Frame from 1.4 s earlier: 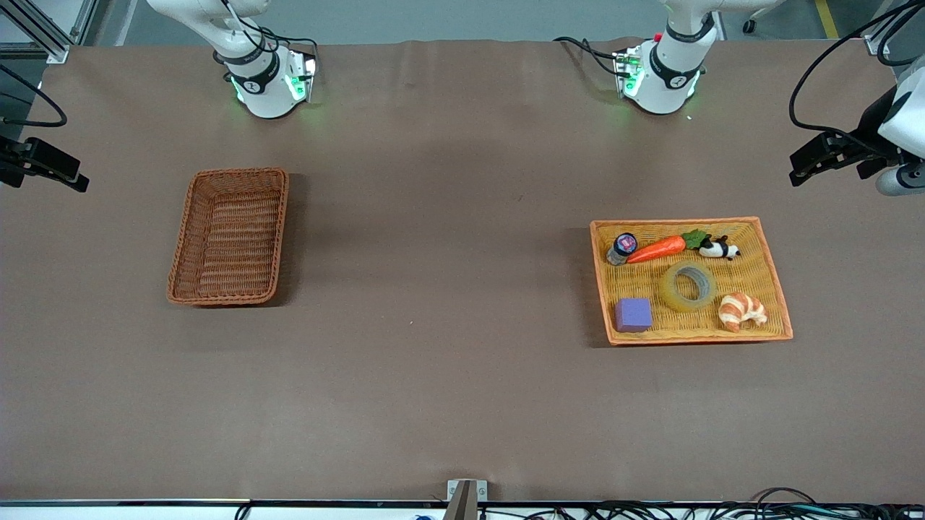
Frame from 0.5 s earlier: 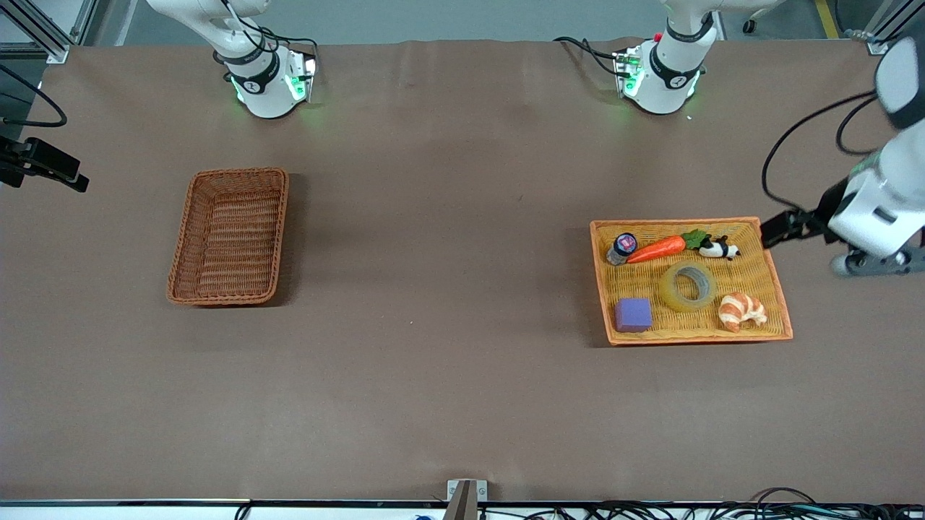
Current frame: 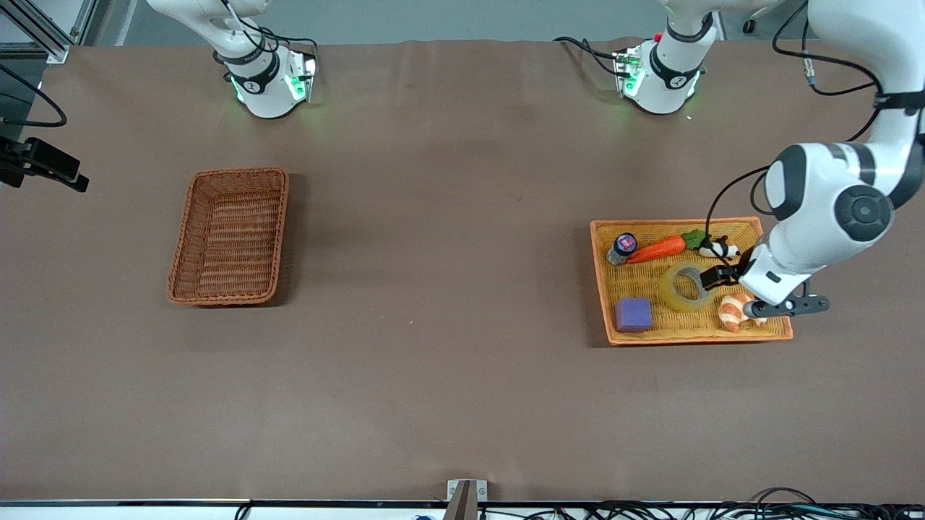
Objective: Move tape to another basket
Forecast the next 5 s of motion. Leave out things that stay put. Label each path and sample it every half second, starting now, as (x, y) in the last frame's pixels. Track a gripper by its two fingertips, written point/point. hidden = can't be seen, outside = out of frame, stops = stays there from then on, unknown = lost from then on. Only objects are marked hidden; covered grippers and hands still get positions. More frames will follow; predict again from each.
yellowish tape roll: (687, 287) (692, 284) (698, 281) (700, 273) (582, 262) (465, 270) (421, 273) stops
robot's left gripper: (709, 287)/(753, 283) (699, 281)/(731, 278) (705, 286)/(721, 284) (725, 275)/(735, 274) (606, 261)/(616, 259) (476, 272)/(485, 271) (433, 269)/(441, 268) (423, 278)/(452, 275) (540, 318)/(589, 307) (690, 278)/(747, 261) (783, 245)/(847, 235)
robot's right gripper: (24, 182)/(83, 186) (24, 182)/(83, 186) (24, 182)/(83, 186) (24, 182)/(83, 186) (24, 182)/(83, 186) (24, 182)/(84, 186) (24, 182)/(84, 186) (37, 184)/(97, 186) (196, 230)/(251, 221) (350, 272)/(392, 263) (377, 278)/(415, 273)

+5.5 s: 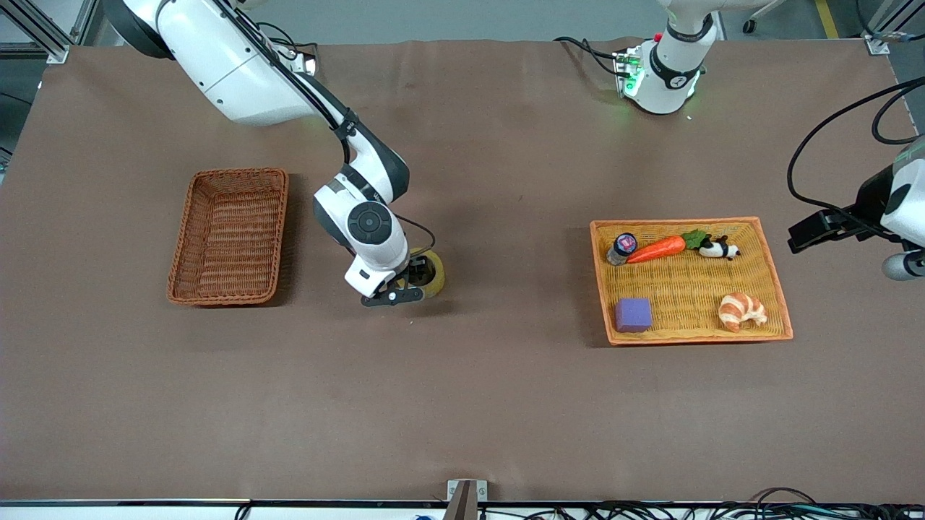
yellowish tape roll: (419, 273) (419, 273) (413, 275) (350, 269) (222, 256) (222, 244) (223, 236) (231, 236) (238, 237) stops
robot's left gripper: (794, 247)/(855, 236) (805, 227)/(867, 215) (808, 211)/(872, 205) (828, 179)/(891, 173) (834, 164)/(898, 158) (824, 171)/(888, 166) (816, 174)/(880, 170) stops
robot's right gripper: (381, 280)/(418, 275) (387, 279)/(416, 276) (397, 279)/(406, 279) (328, 268)/(338, 269) (185, 260)/(196, 259) (173, 253)/(183, 251) (205, 243)/(213, 240) (212, 239)/(221, 236) (202, 241)/(229, 234) (117, 248)/(165, 244) (20, 212)/(80, 220)

